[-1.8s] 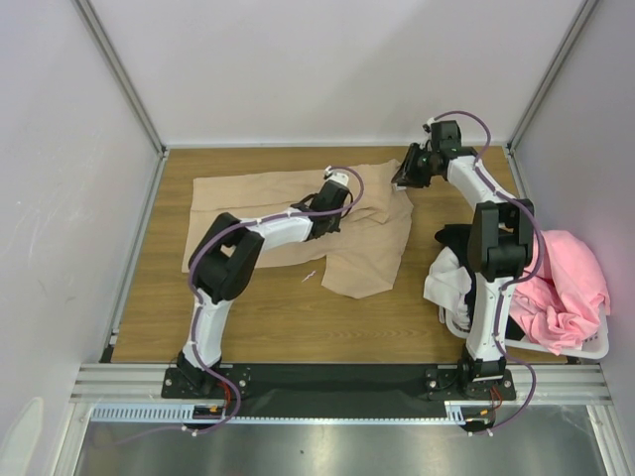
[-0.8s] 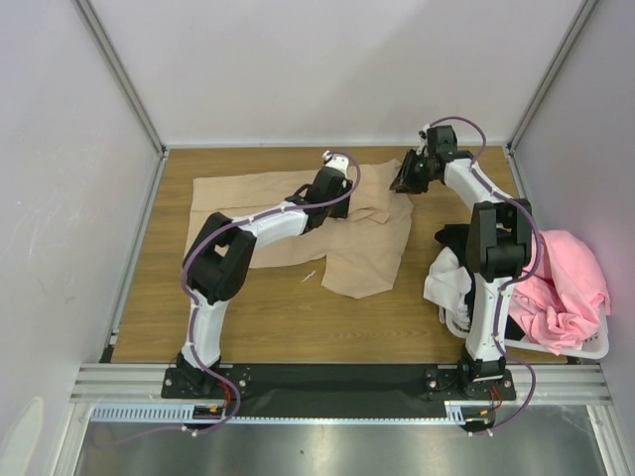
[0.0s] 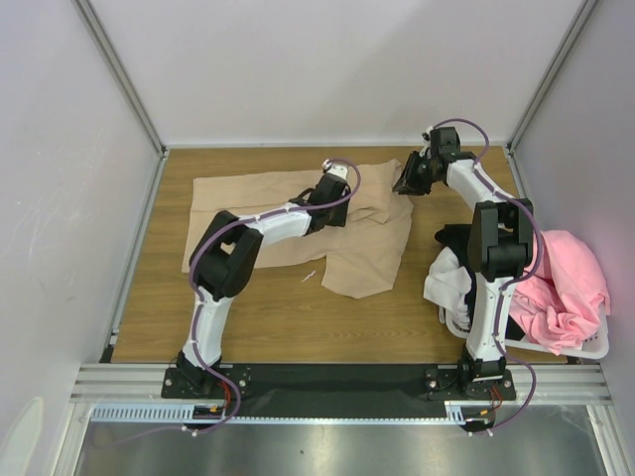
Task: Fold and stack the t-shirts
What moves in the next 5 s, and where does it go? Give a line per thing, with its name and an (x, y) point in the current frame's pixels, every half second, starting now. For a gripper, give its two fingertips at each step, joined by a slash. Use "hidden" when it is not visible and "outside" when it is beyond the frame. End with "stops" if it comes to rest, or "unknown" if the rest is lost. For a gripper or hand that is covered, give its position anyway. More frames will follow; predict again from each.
beige t-shirt: (311, 222) (311, 222) (311, 223) (311, 223) (311, 224) (312, 227) (315, 230) (316, 231) (317, 229) (319, 213) (319, 212)
robot's left gripper: (329, 215)/(343, 217) (334, 218)/(334, 218) (329, 221)/(329, 221) (323, 219)/(323, 219) (310, 215)/(329, 217) (248, 202)/(271, 195) (224, 201)/(244, 190) (228, 192)/(246, 180) (226, 190)/(240, 176) (230, 175)/(243, 161) (212, 149)/(231, 133)
robot's right gripper: (394, 190)/(399, 192) (394, 190)/(399, 192) (389, 191)/(394, 193) (375, 204)/(379, 205) (371, 225)/(371, 225) (378, 237)/(378, 237) (387, 235)/(387, 235) (381, 188)/(383, 189) (390, 190)/(392, 191) (391, 175)/(393, 177) (394, 143)/(410, 150)

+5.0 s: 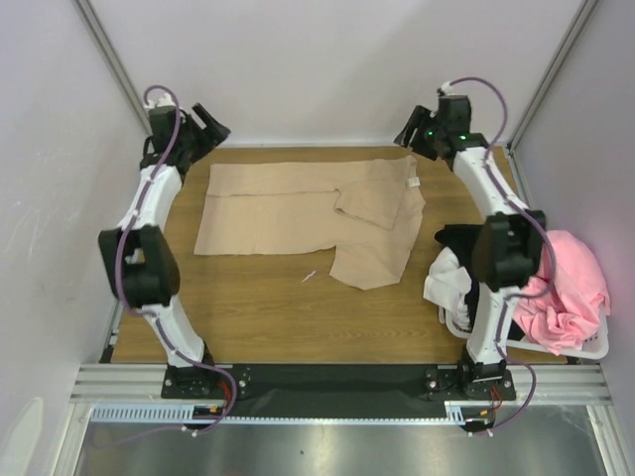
beige t-shirt: (319, 212) (319, 212) (319, 212) (319, 212) (319, 212) (319, 212) (319, 212) (319, 212) (318, 204) (317, 195) (316, 191)
robot's left gripper: (209, 148)/(228, 132) (187, 249)/(201, 228) (189, 254)/(201, 234) (191, 254)/(202, 235) (195, 249)/(203, 237) (201, 246)/(201, 246) (201, 246)/(201, 246) (202, 245)/(202, 245) (196, 229)/(196, 229) (196, 203)/(196, 203) (200, 195)/(200, 195)
robot's right gripper: (395, 142)/(412, 149) (398, 221)/(417, 230) (402, 234)/(421, 244) (405, 235)/(423, 246) (402, 242)/(420, 253) (397, 250)/(415, 261) (395, 260)/(409, 268) (397, 263)/(397, 263) (407, 225)/(407, 225) (407, 200)/(407, 200) (403, 182)/(403, 182)

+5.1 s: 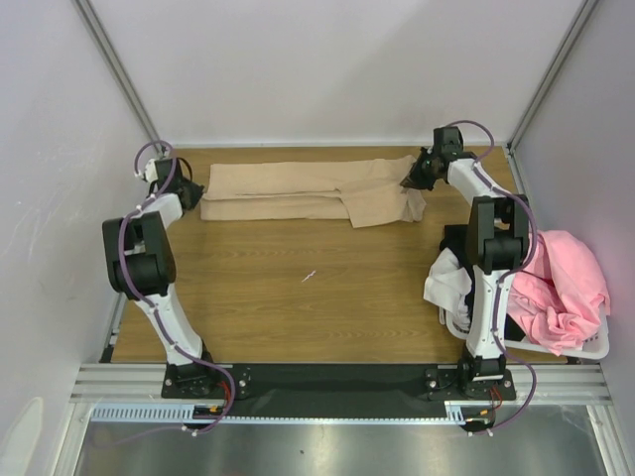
robot's left gripper: (200, 194)/(200, 194) (205, 188)/(205, 188) (207, 185)/(207, 185) (196, 178)/(210, 160) (249, 158)/(271, 148) (271, 188)/(292, 179) (263, 193)/(285, 183) (258, 192)/(279, 181) (255, 193)/(275, 182) (257, 200)/(277, 189) (258, 197)/(278, 186)
robot's right gripper: (403, 184)/(403, 184) (407, 179)/(407, 179) (405, 184)/(405, 184) (400, 157)/(417, 167) (395, 183)/(413, 196) (384, 196)/(396, 207) (381, 200)/(393, 211) (383, 203)/(389, 209) (384, 191)/(384, 191) (385, 167)/(385, 167) (376, 151)/(378, 154)

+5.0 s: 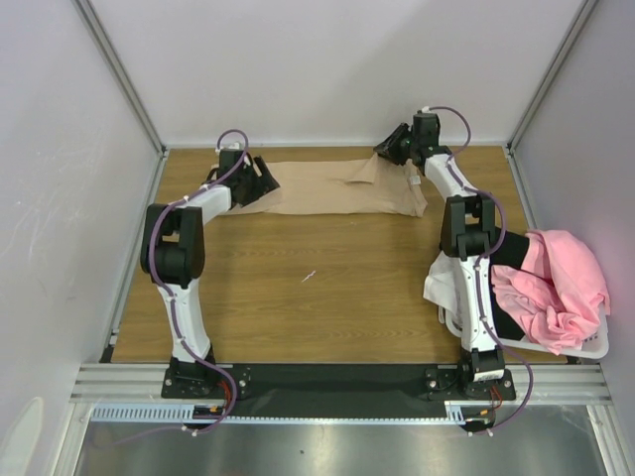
robot's left gripper: (258, 197)/(278, 186) (260, 191)/(280, 180) (260, 194)/(280, 183) (255, 195)/(275, 184) (255, 195)/(274, 184) (255, 196)/(274, 184) (254, 196)/(274, 184) (248, 183)/(271, 171) (241, 202)/(265, 191) (234, 212)/(257, 198) (230, 214)/(253, 199)
robot's right gripper: (375, 150)/(378, 154) (372, 148)/(389, 162) (354, 169)/(374, 183) (359, 166)/(380, 181) (354, 166)/(374, 181) (343, 138)/(358, 154) (358, 126)/(372, 143) (386, 162)/(410, 175) (407, 199)/(428, 202) (414, 209)/(429, 208) (414, 213)/(426, 211)

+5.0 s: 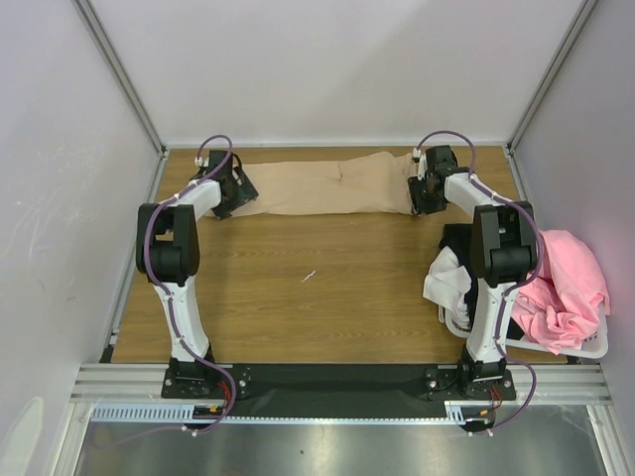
robot's left gripper: (230, 214)/(253, 199) (228, 214)/(251, 199) (223, 215)/(245, 200) (220, 217)/(242, 202) (219, 217)/(241, 202) (218, 218)/(240, 202) (216, 219)/(238, 204) (215, 220)/(237, 204) (208, 215)/(231, 199) (224, 170)/(248, 158) (237, 196)/(258, 181)
robot's right gripper: (414, 214)/(425, 212) (421, 213)/(422, 213) (426, 213)/(426, 213) (426, 214)/(433, 213) (436, 211)/(439, 210) (434, 210)/(439, 209) (417, 209)/(426, 207) (430, 217)/(436, 216) (439, 196)/(448, 195) (386, 167)/(407, 174) (379, 181)/(398, 190)

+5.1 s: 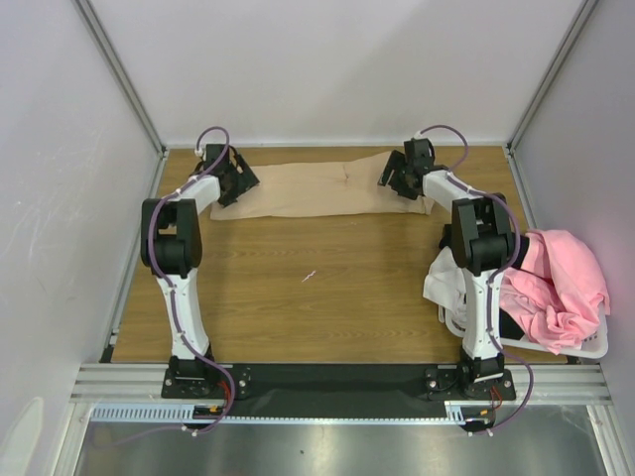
beige t-shirt: (322, 188) (320, 196) (314, 218) (309, 239) (306, 246) stops
robot's left gripper: (236, 200)/(257, 185) (234, 215)/(254, 198) (260, 272)/(282, 254) (295, 308)/(324, 296) (311, 319)/(341, 317) (291, 293)/(324, 290) (274, 301)/(305, 297) (285, 318)/(315, 316) (289, 313)/(321, 313) (255, 257)/(282, 246) (250, 310)/(272, 297)
robot's right gripper: (379, 183)/(399, 192) (375, 178)/(394, 187) (366, 173)/(385, 180) (328, 174)/(348, 178) (304, 174)/(328, 176) (307, 159)/(333, 161) (310, 187)/(336, 190) (307, 179)/(332, 181) (307, 168)/(330, 170) (352, 111)/(380, 119) (343, 297)/(371, 303)

